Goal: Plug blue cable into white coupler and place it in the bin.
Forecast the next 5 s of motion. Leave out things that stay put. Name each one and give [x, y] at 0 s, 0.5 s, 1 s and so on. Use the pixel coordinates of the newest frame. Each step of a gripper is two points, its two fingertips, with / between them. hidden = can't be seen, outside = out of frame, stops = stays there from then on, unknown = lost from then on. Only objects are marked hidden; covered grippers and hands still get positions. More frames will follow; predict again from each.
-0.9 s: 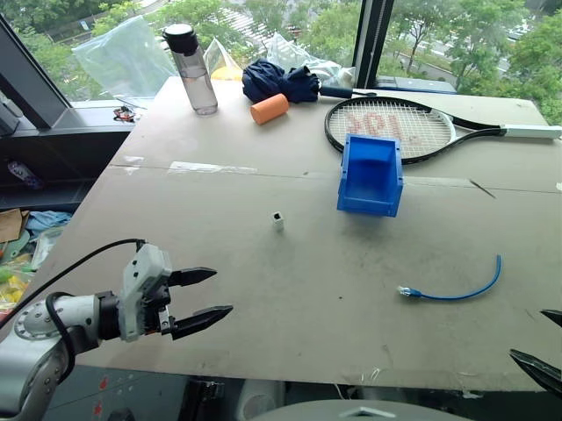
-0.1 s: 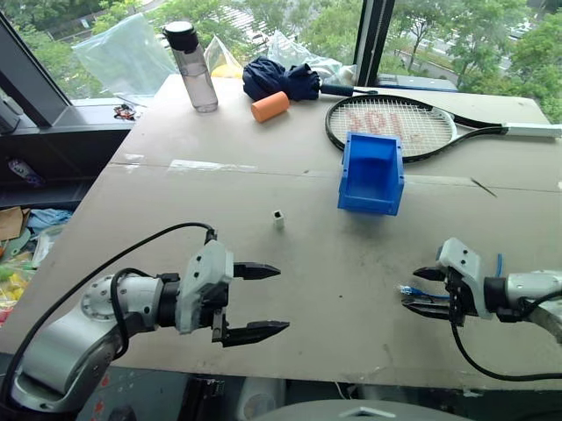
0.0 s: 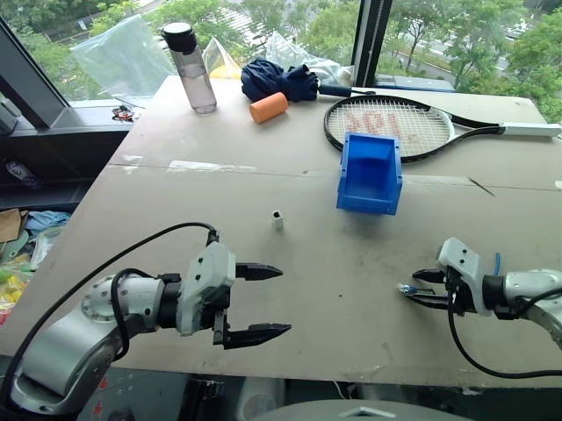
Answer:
blue ethernet cable: [458, 294] [398, 263] [371, 254] [371, 253] [370, 238] [382, 228] [391, 224] [397, 219] [401, 219] [410, 219] [414, 219]
left gripper: [284, 273]/[292, 326] [282, 253]/[293, 298] [287, 242]/[299, 277] [305, 245]/[311, 263] [320, 248]/[323, 254] [334, 248]/[336, 252] [339, 239]/[340, 246] [340, 234]/[343, 241] [328, 221]/[335, 240] [270, 213]/[286, 240] [269, 213]/[279, 229]
right gripper: [412, 275]/[404, 295] [352, 255]/[349, 266] [340, 256]/[335, 272] [374, 271]/[362, 295] [388, 273]/[370, 296] [362, 245]/[345, 255] [350, 238]/[340, 243] [348, 229]/[341, 233] [347, 228]/[343, 231] [353, 227]/[348, 231] [355, 228]/[350, 232]

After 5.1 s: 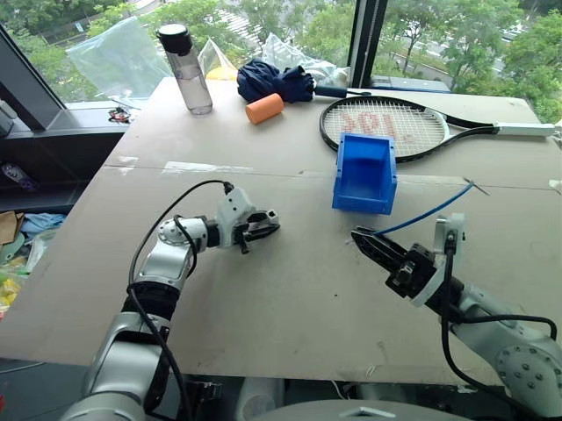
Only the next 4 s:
blue ethernet cable: [414, 218] [412, 198] [379, 204] [368, 207] [361, 206] [344, 205] [354, 209] [400, 125] [375, 162]
small white coupler: [273, 219] [319, 255] [328, 261] [329, 262] [329, 263] [330, 264] [330, 266] [352, 167] [350, 190]
left gripper: [271, 214]/[280, 226] [320, 252]/[325, 267] [330, 257]/[332, 274] [331, 258]/[334, 276] [331, 259]/[334, 276] [331, 257]/[335, 276] [328, 241]/[330, 273] [285, 209]/[309, 241] [273, 225]/[295, 256]
right gripper: [356, 228]/[350, 232] [344, 231]/[340, 240] [334, 246]/[332, 257] [329, 253]/[328, 264] [330, 253]/[328, 264] [328, 254]/[327, 264] [328, 250]/[326, 259] [355, 147]/[357, 155] [427, 196]/[407, 226]

